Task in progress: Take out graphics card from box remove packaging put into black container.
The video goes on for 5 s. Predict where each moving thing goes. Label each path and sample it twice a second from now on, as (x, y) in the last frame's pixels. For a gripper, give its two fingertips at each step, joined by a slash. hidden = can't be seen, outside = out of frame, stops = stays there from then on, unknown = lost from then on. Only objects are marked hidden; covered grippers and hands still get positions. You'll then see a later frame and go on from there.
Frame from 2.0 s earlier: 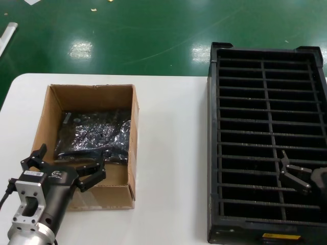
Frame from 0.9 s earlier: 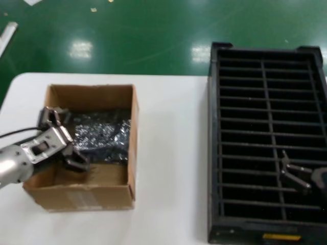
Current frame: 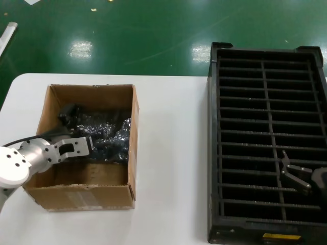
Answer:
translucent anti-static bag: (96, 133) (96, 129) (96, 128) (91, 103) (92, 79) (111, 108) (115, 133) (117, 131) (118, 126) (118, 126) (118, 129)
graphics card: (92, 134) (92, 130) (93, 129) (87, 106) (85, 84) (102, 110) (113, 137) (115, 135) (118, 126) (118, 126) (117, 130)
robot's left gripper: (81, 104)/(91, 138) (84, 107)/(89, 127) (86, 112)/(88, 120) (84, 92)/(85, 95) (73, 64)/(74, 67) (100, 93)/(100, 96) (111, 111)/(111, 114) stops
robot's right gripper: (282, 152)/outside (282, 152)/outside (282, 152)/outside (282, 152)/outside (282, 152)/outside (282, 152)/outside (280, 148)/outside (251, 114)/(307, 105) (235, 105)/(281, 89) (213, 107)/(240, 95) (185, 125)/(194, 119)

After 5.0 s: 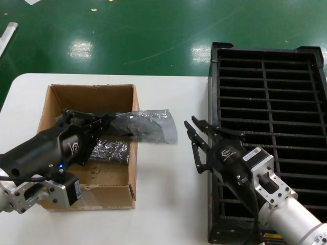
translucent anti-static bag: (118, 129) (117, 134) (117, 130) (116, 128) (115, 131) (113, 133) (112, 135) (112, 131) (112, 128) (115, 133) (114, 134)
graphics card: (117, 130) (117, 142) (117, 132) (117, 129) (116, 132) (115, 136) (115, 138) (115, 133) (115, 133) (115, 138) (114, 139)
robot's right gripper: (185, 125)/(194, 119) (178, 127)/(181, 125) (161, 127)/(163, 125) (148, 133)/(149, 130) (145, 139)/(146, 137) (143, 151)/(145, 144) (132, 148)/(138, 133) (131, 142)/(137, 131) (132, 139)/(134, 133) (140, 149)/(142, 143) (137, 150)/(139, 144)

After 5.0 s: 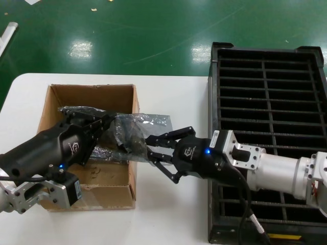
translucent anti-static bag: (114, 134) (114, 137) (114, 137) (115, 138) (115, 137) (114, 134) (113, 140) (113, 143) (118, 132) stops
graphics card: (114, 139) (112, 142) (112, 142) (112, 142) (112, 141) (114, 138) (119, 147) (145, 160) (202, 143) (230, 132) (230, 135)
robot's right gripper: (137, 150)/(139, 144) (135, 163)/(137, 157) (140, 165)/(142, 158) (135, 161)/(139, 152) (134, 159)/(139, 146) (136, 152)/(139, 146) (136, 157)/(139, 151) (163, 166)/(166, 159) (228, 153)/(231, 147) (249, 137)/(253, 131) (244, 137)/(247, 131)

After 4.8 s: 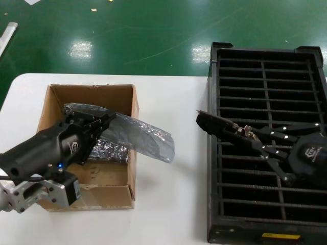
translucent anti-static bag: (117, 132) (117, 133) (117, 133) (117, 133) (117, 133) (116, 135) (114, 138) stops
graphics card: (230, 132) (230, 140) (231, 145) (241, 167) (257, 189) (265, 194) (265, 190) (266, 199) (269, 202) (271, 202) (267, 206)
robot's right gripper: (248, 137)/(251, 131) (247, 136)/(249, 130) (248, 139)/(249, 133) (261, 158)/(261, 151) (273, 188)/(272, 180) (286, 190)/(285, 182) (283, 185)/(282, 178) (283, 196)/(282, 189) (286, 196)/(284, 189) (287, 198)/(285, 190) (281, 198)/(280, 191)

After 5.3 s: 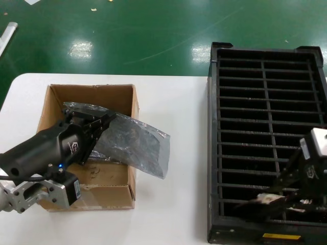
translucent anti-static bag: (114, 139) (114, 139) (114, 139) (127, 132) (164, 119) (169, 135) (173, 156) stops
robot's left gripper: (111, 111)/(111, 114) (111, 111)/(111, 114) (111, 111)/(111, 114) (122, 100)/(123, 103) (135, 107)/(137, 109) (144, 134)/(147, 134) (129, 101)/(140, 102) (78, 39)/(110, 52) (92, 50)/(140, 74) (93, 65)/(149, 91) (82, 86)/(138, 105)
robot's right gripper: (275, 202)/(273, 193) (269, 204)/(265, 185) (255, 149)/(265, 113) (257, 126)/(280, 84) (258, 129)/(283, 82) (258, 129)/(283, 82) (258, 129)/(283, 82) (253, 129)/(280, 83) (239, 126)/(273, 86) (236, 125)/(277, 92) (245, 129)/(293, 105)

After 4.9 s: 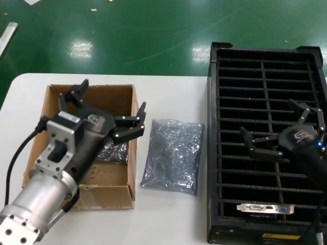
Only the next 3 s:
robot's left gripper: (85, 82)/(141, 102) (65, 110)/(120, 122) (44, 142)/(98, 147) stops
robot's right gripper: (242, 128)/(289, 102) (260, 137)/(312, 122) (283, 153)/outside stops

